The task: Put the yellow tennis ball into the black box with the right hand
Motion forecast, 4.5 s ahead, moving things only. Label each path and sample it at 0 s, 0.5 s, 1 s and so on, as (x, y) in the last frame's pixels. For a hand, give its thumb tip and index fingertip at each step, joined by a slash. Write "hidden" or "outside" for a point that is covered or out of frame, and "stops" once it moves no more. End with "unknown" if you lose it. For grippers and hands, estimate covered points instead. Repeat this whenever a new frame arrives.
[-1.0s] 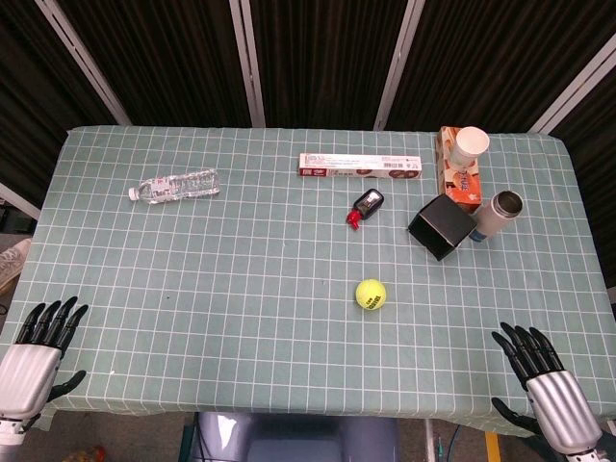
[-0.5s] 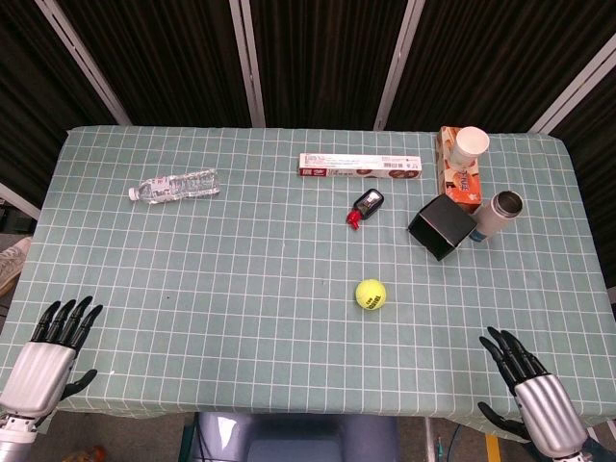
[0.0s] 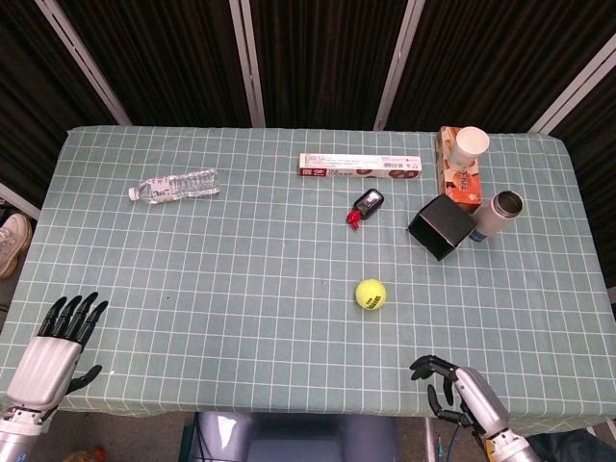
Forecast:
yellow tennis ball: (371, 295) (371, 295) (371, 295) (371, 294) (376, 286) (390, 269) (409, 254) (429, 238) hidden (436, 229)
left robot hand: (100, 367)/(107, 302) (97, 358)/(102, 293) (97, 352)/(100, 287) (97, 348)/(101, 284) (97, 346)/(101, 282) (98, 346)/(102, 282) (97, 345)/(101, 281) (98, 345)/(102, 281) stops
right robot hand: (429, 386)/(449, 402) (394, 361)/(408, 378) (374, 345)/(378, 360) (368, 333)/(365, 344) (372, 319)/(365, 327) (383, 300)/(374, 305) (393, 282)/(385, 282) (409, 265)/(402, 262) (418, 253)/(415, 242) (413, 270)/(410, 255)

